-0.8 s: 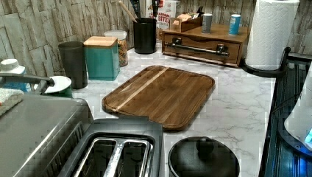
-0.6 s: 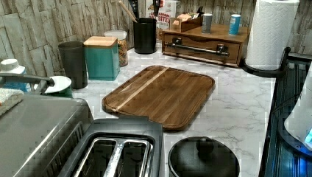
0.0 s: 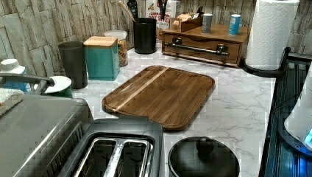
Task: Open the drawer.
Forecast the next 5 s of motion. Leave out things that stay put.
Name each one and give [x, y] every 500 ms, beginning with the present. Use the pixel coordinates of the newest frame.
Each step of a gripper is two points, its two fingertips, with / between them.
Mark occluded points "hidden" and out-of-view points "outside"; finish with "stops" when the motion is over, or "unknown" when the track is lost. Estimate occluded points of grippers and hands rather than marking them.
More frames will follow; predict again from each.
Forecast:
black robot gripper: [136, 21]/[162, 20] [152, 30]/[170, 24] [161, 24]/[175, 19] [173, 20]/[185, 15] [180, 28]/[190, 22] [181, 37]/[190, 30] [178, 46]/[187, 38] [184, 54]/[193, 44] [187, 59]/[196, 49] stops

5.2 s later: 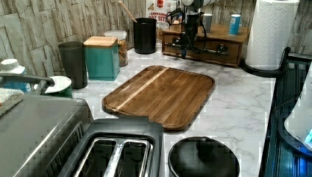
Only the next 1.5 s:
wooden drawer with metal handle: [204, 44] [204, 44] [203, 45] [197, 51]
black robot gripper: [183, 59]/[192, 48] [182, 60]/[191, 49] [180, 60]/[190, 49] [171, 67]/[182, 55]

